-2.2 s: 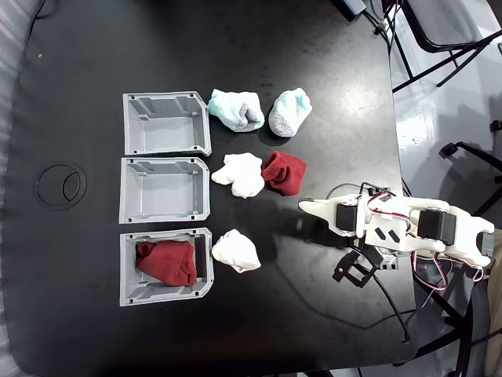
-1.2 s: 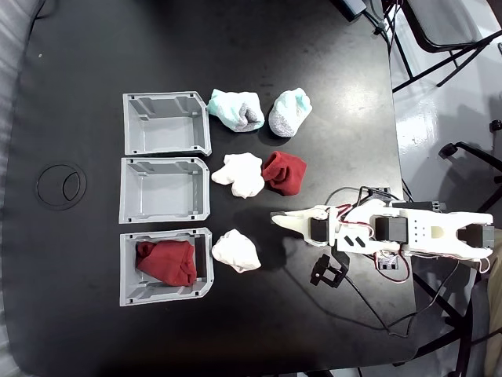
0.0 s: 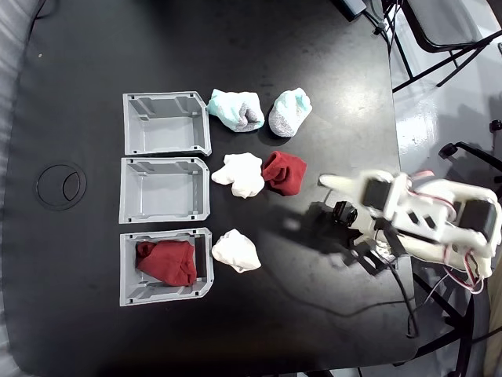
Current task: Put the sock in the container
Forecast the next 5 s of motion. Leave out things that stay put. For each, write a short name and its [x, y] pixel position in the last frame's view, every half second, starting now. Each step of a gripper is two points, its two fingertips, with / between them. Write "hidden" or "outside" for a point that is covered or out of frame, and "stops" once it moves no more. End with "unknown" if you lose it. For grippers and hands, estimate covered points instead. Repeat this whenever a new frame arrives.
dark red sock: [284, 173] [284, 173] [284, 173] [284, 173] [284, 173] [284, 173] [285, 173] [289, 172] [281, 170] [250, 184] [200, 221]
gripper: [312, 170]/[312, 170] [286, 149]/[286, 149] [277, 154]/[277, 154] [273, 150]/[270, 130] [280, 159]/[274, 129] [279, 164]/[273, 137] [279, 166]/[274, 145] [279, 166]/[279, 165] [265, 152]/[265, 150] [244, 201]/[244, 199] [189, 233]/[189, 231]

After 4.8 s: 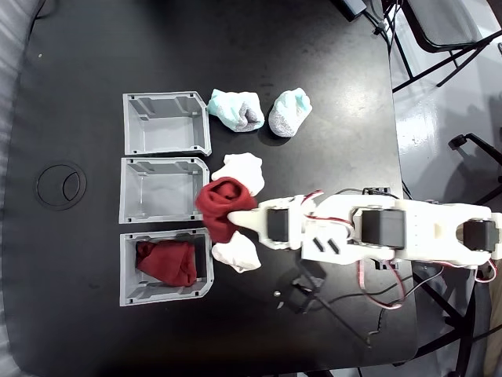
dark red sock: [225, 207] [162, 240] [154, 273] [155, 268] [157, 265] stops
gripper: [215, 222]/[214, 220] [155, 264]/[154, 262] [145, 314]/[144, 312] [146, 286]/[145, 284] [147, 291]/[144, 283] [146, 290]/[136, 264] [173, 284]/[168, 272] [259, 274]/[258, 274] [300, 205]/[300, 205] [297, 190]/[297, 190] [278, 205]/[278, 205]

